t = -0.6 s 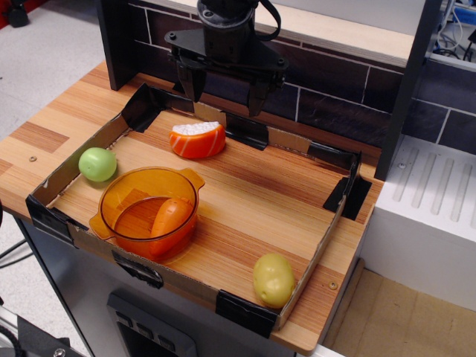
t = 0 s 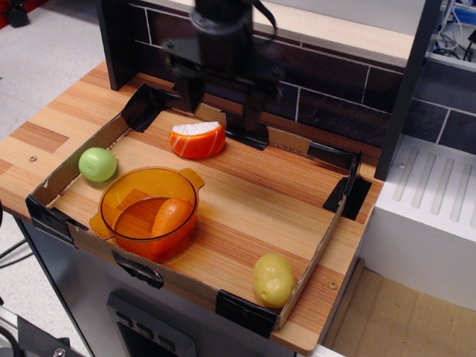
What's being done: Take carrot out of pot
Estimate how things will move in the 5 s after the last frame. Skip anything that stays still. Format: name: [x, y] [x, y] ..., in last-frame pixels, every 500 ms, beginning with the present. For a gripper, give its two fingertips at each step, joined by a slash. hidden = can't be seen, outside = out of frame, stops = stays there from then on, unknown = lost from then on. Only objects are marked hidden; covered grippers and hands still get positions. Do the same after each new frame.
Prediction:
orange toy carrot: [168, 225] [168, 225] [168, 225] [168, 225] [164, 225] [155, 222] [149, 213] [150, 187] [163, 110] [231, 130] [239, 159]
black robot gripper: [190, 113]/[251, 129] [143, 133]/[196, 154] [95, 153]/[141, 179] [110, 178]/[156, 205] [120, 197]/[167, 223] [122, 208]/[168, 228] [125, 214]/[166, 230] [131, 197]/[169, 212] [141, 128]/[186, 133] [206, 146]/[249, 154] [215, 174]/[256, 183]

